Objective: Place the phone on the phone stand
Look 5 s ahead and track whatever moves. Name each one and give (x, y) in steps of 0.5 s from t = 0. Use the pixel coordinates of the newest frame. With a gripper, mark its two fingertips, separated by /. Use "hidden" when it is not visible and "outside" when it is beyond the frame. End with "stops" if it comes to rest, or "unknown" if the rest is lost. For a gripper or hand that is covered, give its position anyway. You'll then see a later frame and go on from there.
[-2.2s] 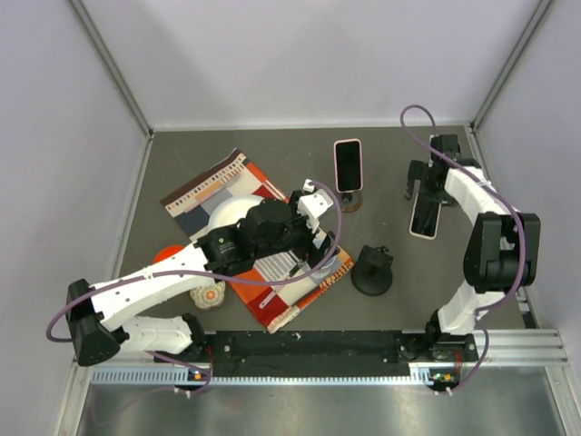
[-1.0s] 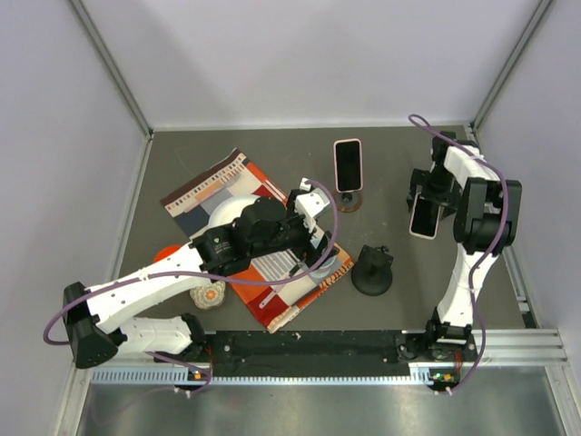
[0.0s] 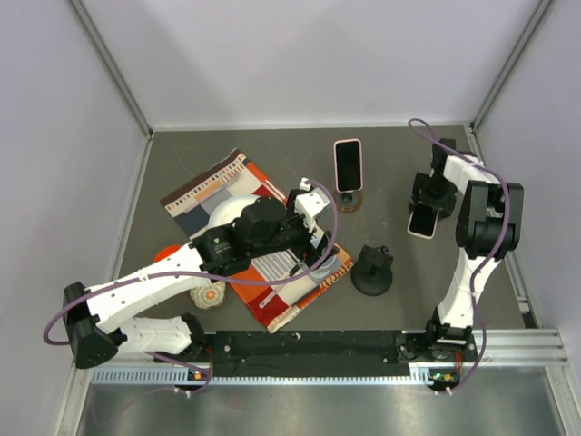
phone in a cream case: (425, 213) (425, 214) (425, 214) (424, 205) (418, 169) (376, 163) (363, 168) (350, 190) (328, 219) (323, 244) (326, 252)
robot's left gripper: (317, 222)/(338, 249) (316, 220)/(337, 247) (315, 219)/(337, 247) (312, 217)/(334, 243) (301, 194)/(325, 213) (326, 171)/(351, 187) (334, 177)/(356, 190) (347, 204)/(349, 205) (310, 233)/(311, 235) (304, 262)/(305, 264) (308, 268)/(308, 270)
robot's right gripper: (413, 215)/(435, 220) (414, 215)/(435, 220) (414, 214)/(435, 219) (415, 204)/(435, 209) (410, 175)/(429, 181) (368, 159)/(384, 160) (351, 168)/(367, 171) (350, 185)/(367, 187) (353, 241)/(365, 215) (351, 253)/(347, 224) (337, 243)/(335, 236)

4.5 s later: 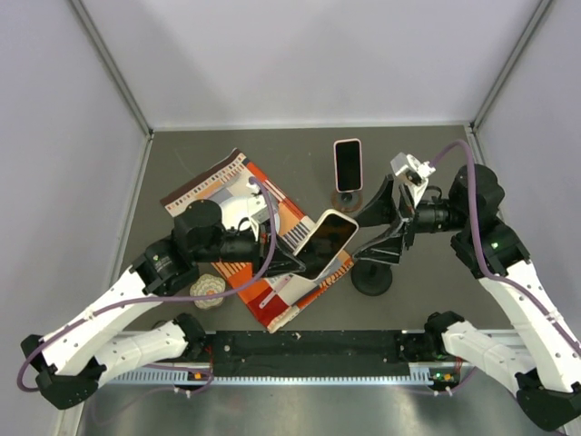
phone in a cream case: (324, 245) (326, 252) (329, 240) (409, 199) (433, 195) (425, 202) (419, 207) (414, 212) (416, 221) (412, 241) (391, 267)
robot's left gripper: (305, 264)/(305, 266) (308, 268)/(309, 270) (300, 245)/(307, 258) (314, 231)/(323, 238) (351, 244)/(363, 254) (359, 244)/(368, 252) (359, 247)/(368, 255) (360, 249)/(367, 255) (360, 249)/(366, 255) (362, 250)/(362, 250) (366, 254)/(366, 254)
robot's right gripper: (351, 252)/(346, 225) (336, 242)/(335, 238) (342, 230)/(343, 228) (421, 191)/(424, 190) (444, 193)/(448, 192) (436, 197)/(439, 196) (428, 203)/(431, 201) (422, 207)/(425, 205) (428, 213)/(430, 212) (426, 229)/(429, 227) (402, 269)/(404, 266)

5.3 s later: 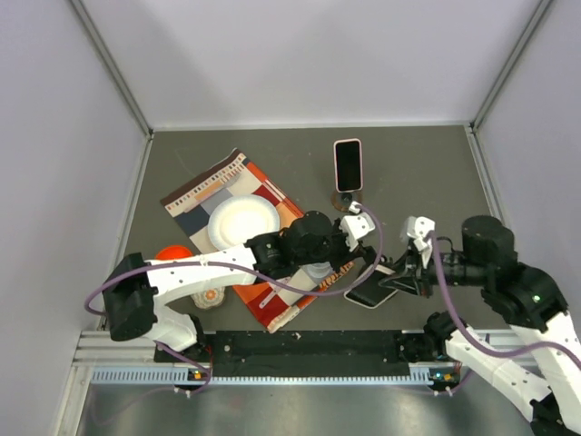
phone in a cream case: (373, 285) (350, 273) (348, 266) (350, 263) (357, 248) (362, 237) (364, 237) (366, 240) (372, 234) (377, 228) (378, 230)
black round-base phone stand: (376, 272) (376, 277) (375, 277) (374, 276) (372, 261) (372, 252) (372, 252) (371, 253) (376, 249) (381, 246) (381, 245)
robot's left gripper: (365, 252)/(365, 252) (363, 252)/(363, 252) (361, 251)/(361, 251) (359, 247)/(359, 247) (351, 230)/(351, 230) (351, 220)/(351, 220) (349, 223)/(349, 223) (351, 224)/(351, 224) (338, 224)/(349, 230) (306, 213)/(325, 221) (322, 209)/(340, 222)
robot's right gripper: (378, 278)/(379, 275) (355, 267)/(355, 264) (356, 259)/(356, 256) (360, 256)/(361, 253) (365, 240)/(367, 239) (376, 227)/(378, 227) (376, 227)/(378, 226) (378, 227)/(380, 227) (376, 229)/(378, 228) (388, 220)/(390, 219) (388, 227)/(400, 224)

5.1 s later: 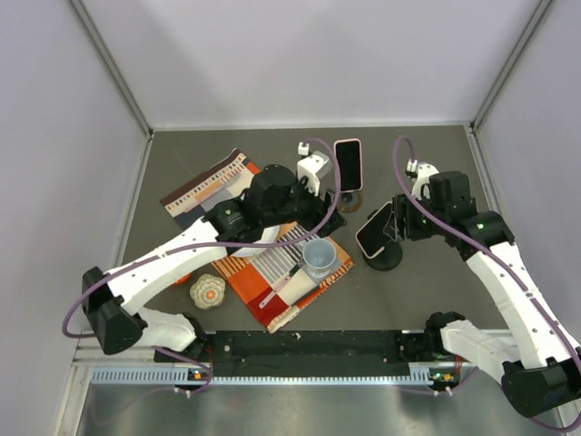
robot's left gripper: (328, 209)/(346, 222) (349, 217)/(361, 227) (375, 208)/(381, 216) (379, 211)/(379, 211) (374, 213)/(379, 223) (364, 211)/(371, 222) (326, 197)/(339, 212) (313, 205)/(327, 221) (300, 203)/(316, 221) (292, 207)/(309, 225) (291, 209)/(308, 227)
robot's right gripper: (388, 229)/(405, 226) (387, 236)/(399, 234) (383, 236)/(394, 234) (387, 236)/(392, 235) (386, 237)/(391, 236) (385, 236)/(390, 235) (385, 224)/(396, 220) (389, 219)/(419, 219) (387, 207)/(421, 224) (376, 186)/(402, 214) (374, 192)/(407, 214)

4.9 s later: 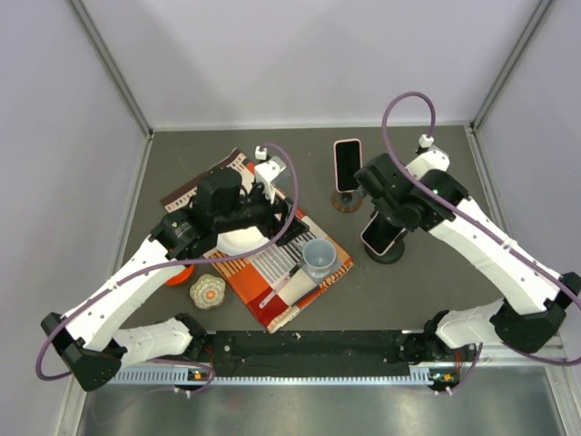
phone in a cream case: (384, 225) (384, 226) (385, 226) (386, 227) (385, 226) (385, 226) (385, 226) (385, 226) (385, 226) (390, 219) (397, 203)
black round-base phone stand: (384, 240) (384, 240) (384, 240) (384, 240) (384, 240) (384, 240) (384, 240) (384, 240) (384, 240) (387, 235) (393, 218)
robot's right gripper: (371, 189)/(404, 210) (374, 202)/(407, 222) (376, 205)/(408, 226) (387, 207)/(421, 226) (385, 207)/(419, 225) (386, 210)/(421, 226) (379, 207)/(412, 224) (379, 204)/(410, 225) (385, 205)/(409, 222) (384, 204)/(411, 216) (385, 183)/(412, 182)

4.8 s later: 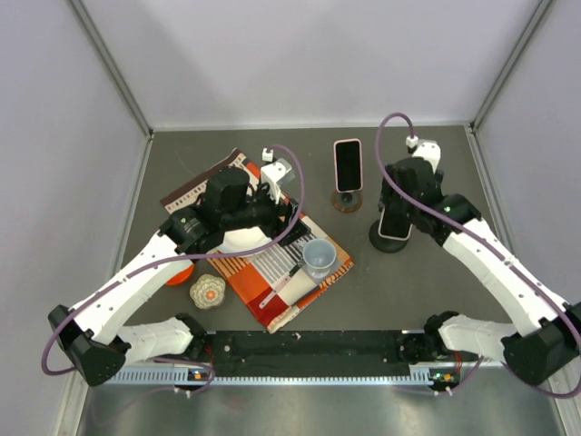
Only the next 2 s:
phone in a cream case: (397, 212) (397, 186) (397, 170) stops
black round-base phone stand: (390, 228) (390, 203) (389, 188) stops
robot's right gripper: (387, 193)/(415, 196) (380, 166)/(407, 163) (385, 155)/(411, 154) (389, 155)/(414, 156) (397, 147)/(433, 147)

